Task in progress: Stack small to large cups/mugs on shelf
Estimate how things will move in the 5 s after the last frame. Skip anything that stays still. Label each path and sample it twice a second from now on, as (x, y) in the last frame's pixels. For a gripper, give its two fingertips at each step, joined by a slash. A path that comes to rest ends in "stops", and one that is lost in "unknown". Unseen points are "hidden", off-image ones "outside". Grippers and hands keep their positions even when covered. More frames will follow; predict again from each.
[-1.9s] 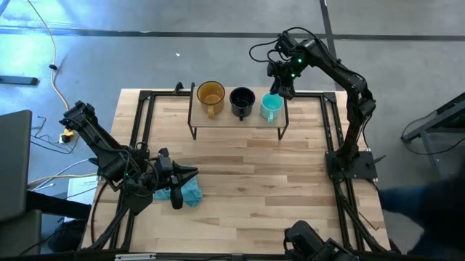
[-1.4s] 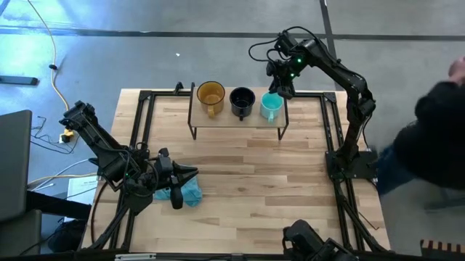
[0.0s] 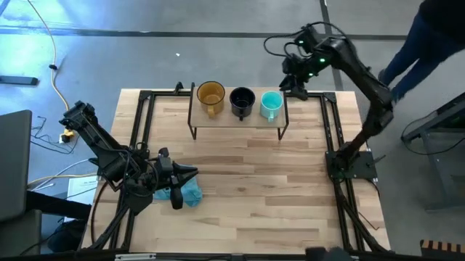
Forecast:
robot's left gripper: (198, 169)/(199, 171) (197, 164)/(198, 166) (192, 149)/(193, 151) (198, 134)/(199, 136) (217, 118)/(217, 121) (219, 97)/(220, 99) (208, 84)/(209, 87) (183, 93)/(183, 95) (165, 96)/(166, 97) (170, 99)/(171, 101) (169, 105)/(169, 106)
robot's right gripper: (280, 91)/(279, 88) (304, 89)/(304, 86) (333, 94)/(334, 90) (335, 100)/(336, 96) (338, 102)/(339, 98) (334, 97)/(334, 93) (326, 98)/(326, 95) (322, 105)/(322, 103) (324, 106)/(324, 105) (313, 108)/(313, 107) (302, 112)/(302, 111)

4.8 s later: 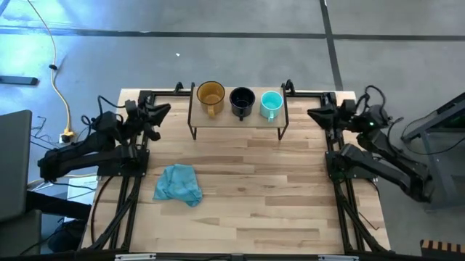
robot's left gripper: (170, 104)/(171, 105) (169, 106)/(170, 107) (171, 108)/(172, 109) (173, 112)/(174, 113) (166, 115)/(167, 116) (163, 114)/(164, 115) (167, 118)/(168, 119) (172, 124)/(172, 126) (173, 129)/(174, 130) (179, 138)/(179, 139) (173, 138)/(173, 140)
robot's right gripper: (307, 111)/(307, 110) (298, 114)/(298, 113) (294, 123)/(294, 122) (290, 134)/(290, 133) (296, 135)/(296, 134) (305, 134)/(305, 133) (307, 134)/(307, 132) (305, 134)/(305, 133) (305, 135)/(304, 134) stops

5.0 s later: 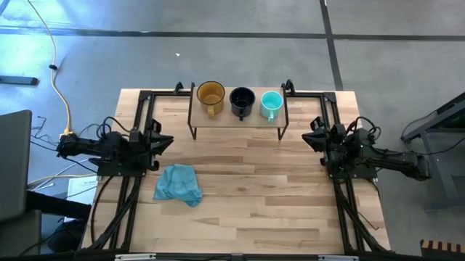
robot's left gripper: (173, 138)/(173, 140) (172, 134)/(172, 136) (176, 136)/(176, 138) (182, 144)/(182, 146) (185, 146)/(185, 148) (186, 147)/(186, 148) (180, 139)/(180, 141) (177, 137)/(177, 139) (181, 145)/(181, 147) (183, 151)/(183, 153) (183, 151)/(183, 153)
robot's right gripper: (302, 137)/(302, 136) (301, 137)/(301, 136) (301, 137)/(301, 136) (300, 138)/(300, 137) (299, 138)/(298, 137) (299, 139)/(298, 138) (302, 142)/(302, 141) (303, 144)/(302, 143) (303, 144)/(302, 143) (303, 144)/(302, 143) (301, 150)/(301, 149)

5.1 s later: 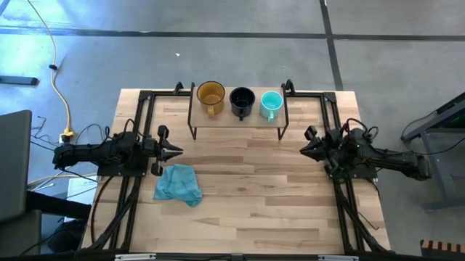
robot's right gripper: (301, 152)/(300, 151) (298, 147)/(298, 147) (296, 134)/(296, 134) (294, 132)/(294, 132) (293, 138)/(293, 138) (292, 145)/(292, 145) (292, 153)/(292, 153) (291, 154)/(291, 154) (289, 155)/(289, 155) (289, 155)/(289, 155) (295, 151)/(295, 151)

